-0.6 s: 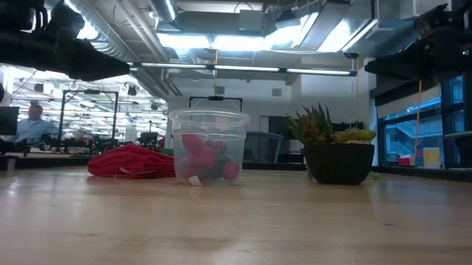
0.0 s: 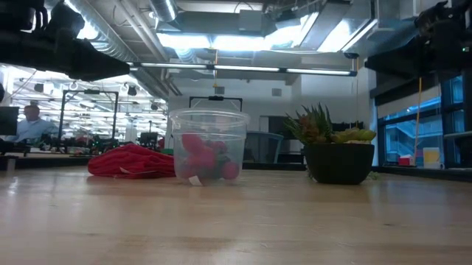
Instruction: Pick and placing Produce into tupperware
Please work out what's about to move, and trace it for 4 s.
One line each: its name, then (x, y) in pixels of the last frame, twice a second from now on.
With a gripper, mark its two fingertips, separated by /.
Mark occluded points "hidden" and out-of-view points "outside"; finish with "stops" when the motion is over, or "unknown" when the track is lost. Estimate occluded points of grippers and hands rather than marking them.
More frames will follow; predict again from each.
robot's right gripper: (368, 66)/(365, 69) (364, 72)/(360, 76) (365, 78)/(361, 84) stops

